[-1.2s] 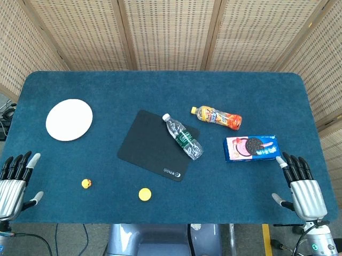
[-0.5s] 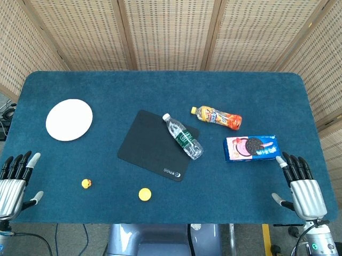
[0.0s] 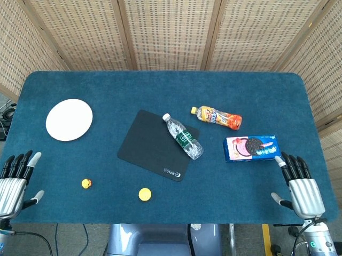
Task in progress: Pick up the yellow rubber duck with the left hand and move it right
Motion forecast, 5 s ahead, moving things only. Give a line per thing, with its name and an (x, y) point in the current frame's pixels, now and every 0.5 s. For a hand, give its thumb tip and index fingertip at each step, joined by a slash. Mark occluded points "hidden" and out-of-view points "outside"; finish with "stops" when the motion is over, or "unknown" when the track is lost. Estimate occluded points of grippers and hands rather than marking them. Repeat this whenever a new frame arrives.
yellow rubber duck: (87, 183) (87, 183) (87, 183) (87, 183) (87, 183) (87, 183) (86, 184) (87, 185) (97, 182) (121, 180) (139, 186)
left robot hand: (43, 192)/(40, 154) (54, 196)/(58, 160) (61, 195)/(70, 173) (68, 193)/(77, 174) (74, 191)/(82, 175) (79, 190)/(86, 177) (82, 191)/(88, 178) (84, 190)/(89, 179) (94, 187)/(100, 176) (118, 185)/(125, 175) (135, 190)/(143, 181)
right robot hand: (273, 194)/(276, 157) (273, 194)/(277, 157) (273, 194)/(278, 157) (275, 193)/(280, 156) (276, 192)/(282, 155) (277, 192)/(283, 154) (277, 191)/(284, 154) (277, 191)/(284, 154) (278, 191)/(285, 154) (279, 190)/(287, 153) (281, 189)/(291, 151)

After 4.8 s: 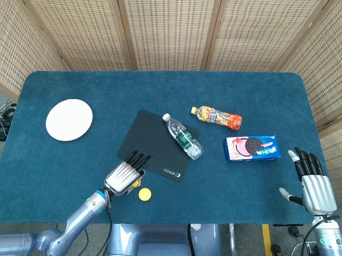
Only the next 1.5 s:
yellow rubber duck: (136, 183) (144, 192) stops
left robot hand: (133, 187)/(140, 178) (139, 196)/(148, 187) (141, 198)/(149, 189) (138, 193)/(157, 170)

